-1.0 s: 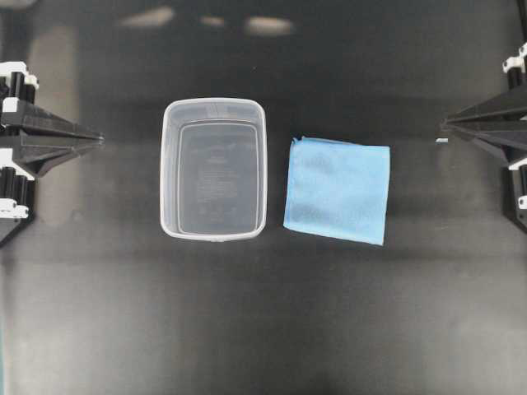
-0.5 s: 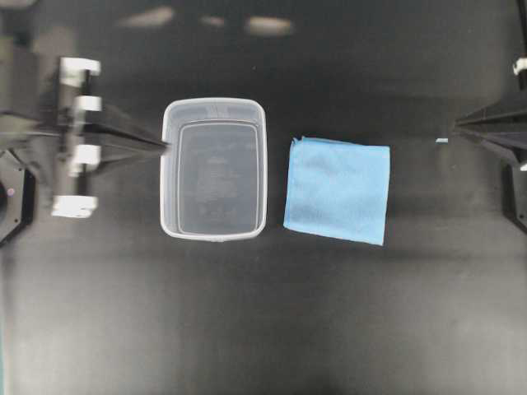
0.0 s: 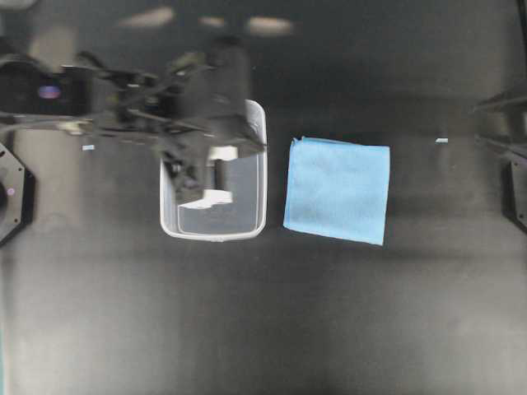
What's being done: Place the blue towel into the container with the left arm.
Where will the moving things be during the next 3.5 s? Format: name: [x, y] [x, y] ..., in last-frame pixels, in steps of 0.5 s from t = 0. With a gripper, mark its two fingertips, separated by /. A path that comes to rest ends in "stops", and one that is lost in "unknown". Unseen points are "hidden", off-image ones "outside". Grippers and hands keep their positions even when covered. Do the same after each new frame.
blue towel: [338, 190] [338, 190] [338, 191] [338, 192] [310, 178] [262, 143] [234, 151] [229, 157]
robot's left gripper: [262, 141]/[263, 147] [323, 126]/[324, 186] [335, 162]/[335, 213] [333, 186]/[332, 206] [343, 176]/[342, 185] [252, 124]/[253, 134] [211, 146]/[211, 155] [213, 155]/[214, 163]
robot's right gripper: [484, 145]/[478, 102] [501, 156]/[491, 81] [501, 153]/[492, 79] [498, 155]/[489, 81] [497, 156]/[488, 82] [495, 157]/[486, 84] stops

